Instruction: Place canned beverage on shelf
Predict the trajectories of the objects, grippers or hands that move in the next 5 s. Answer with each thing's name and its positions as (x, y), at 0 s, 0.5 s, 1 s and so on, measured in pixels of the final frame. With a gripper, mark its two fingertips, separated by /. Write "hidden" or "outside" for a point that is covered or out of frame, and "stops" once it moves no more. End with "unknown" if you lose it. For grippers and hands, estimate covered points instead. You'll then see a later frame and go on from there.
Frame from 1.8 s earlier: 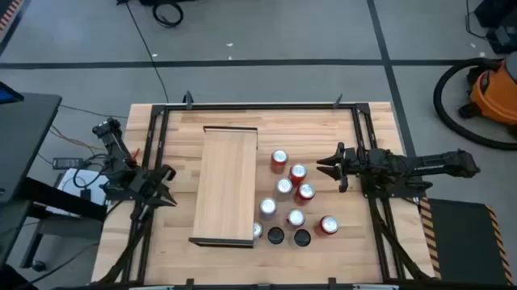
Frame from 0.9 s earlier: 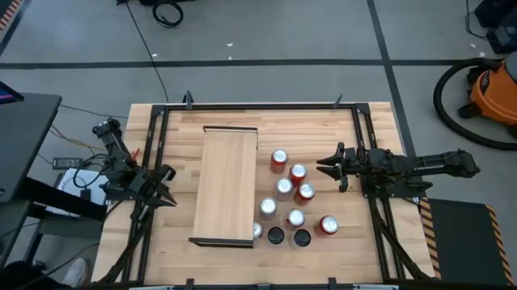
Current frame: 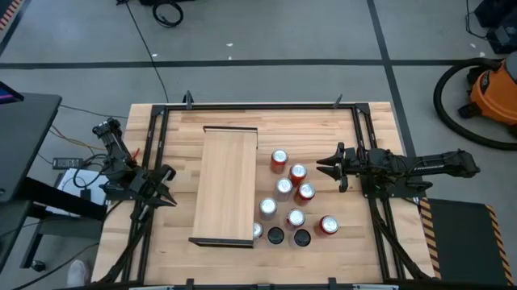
robot's left gripper: (177, 206)/(175, 207) (177, 206)/(175, 207) (176, 205)/(174, 207) (169, 198)/(168, 200) (166, 178)/(165, 180) (179, 170)/(179, 175) (207, 169)/(207, 179) (240, 170)/(240, 181) (269, 159)/(272, 175) (283, 142)/(284, 158) (287, 139)/(285, 160)
robot's right gripper: (316, 168)/(316, 162) (316, 168)/(316, 162) (316, 168)/(316, 162) (316, 168)/(316, 162) (317, 159)/(317, 154) (320, 151)/(320, 148) (322, 149)/(321, 146) (313, 157)/(313, 152) (308, 163)/(308, 154) (310, 165)/(311, 150) (308, 173)/(310, 157)

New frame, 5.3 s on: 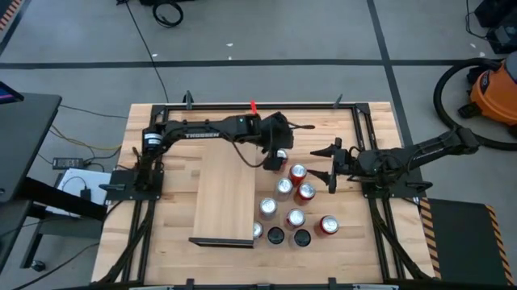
red soda can: (279, 161) (279, 161) (279, 161) (279, 161) (279, 161) (280, 161) (280, 161) (280, 161) (282, 155) (279, 149) hidden
robot's left gripper: (287, 137)/(285, 158) (285, 140)/(281, 160) (285, 146)/(279, 166) (284, 141)/(279, 160) (284, 146)/(277, 165) (284, 147)/(277, 166) (281, 148)/(275, 166) (282, 149)/(279, 164) (282, 140)/(282, 155) (275, 132)/(278, 149) (248, 130)/(253, 146)

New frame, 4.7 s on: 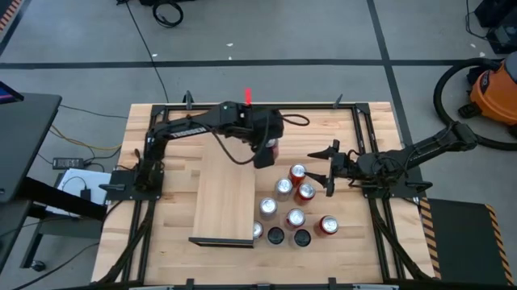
red soda can: (271, 148) hidden hidden (214, 136) stops
robot's left gripper: (265, 132)/(269, 149) (245, 127)/(251, 143) (224, 124)/(231, 140) (208, 126)/(216, 140) (208, 121)/(218, 140) (213, 115)/(222, 138) (241, 143)/(243, 167) (264, 163)/(265, 186) (278, 166)/(278, 187) (287, 168)/(287, 189) (287, 175)/(286, 196)

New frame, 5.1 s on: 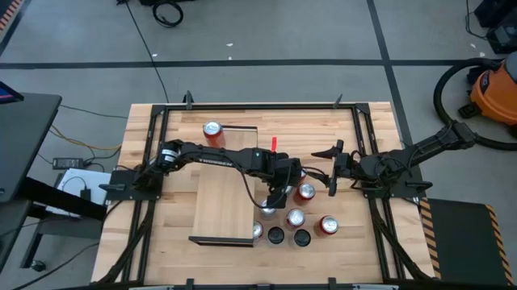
robot's left gripper: (286, 176)/(285, 196) (285, 177)/(284, 197) (283, 177)/(283, 193) (280, 163)/(281, 180) (265, 145)/(270, 163) (243, 146)/(253, 163) (221, 144)/(233, 160) (200, 146)/(214, 157) stops

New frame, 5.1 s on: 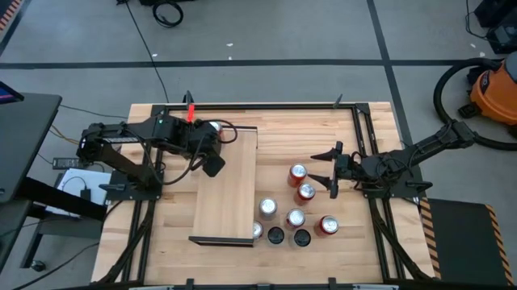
robot's left gripper: (203, 145)/(216, 158) (203, 145)/(215, 158) (203, 144)/(218, 160) (203, 146)/(218, 162) (204, 140)/(219, 157) (216, 134)/(230, 152) (251, 152)/(259, 174) (271, 180)/(274, 205) (274, 191)/(272, 215) (272, 191)/(269, 214) (271, 190)/(266, 212)

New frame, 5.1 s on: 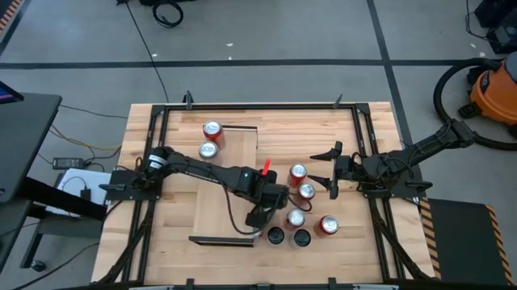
silver soda can: hidden hidden hidden (275, 188) hidden hidden hidden (276, 173) stops
robot's left gripper: (270, 191)/(265, 213) (270, 193)/(266, 210) (274, 190)/(268, 205) (276, 178)/(273, 194) (276, 174)/(274, 191) (273, 172)/(271, 189) (278, 172)/(275, 189) (277, 185)/(274, 199) (263, 195)/(260, 207) (245, 195)/(243, 206) (225, 202)/(222, 214)
robot's right gripper: (307, 175)/(310, 157) (307, 175)/(310, 157) (307, 176)/(310, 157) (307, 176)/(310, 157) (307, 176)/(310, 157) (307, 176)/(310, 157) (302, 179)/(305, 161) (288, 182)/(292, 164) (275, 175)/(279, 158) (268, 170)/(275, 153) (265, 167)/(275, 152)

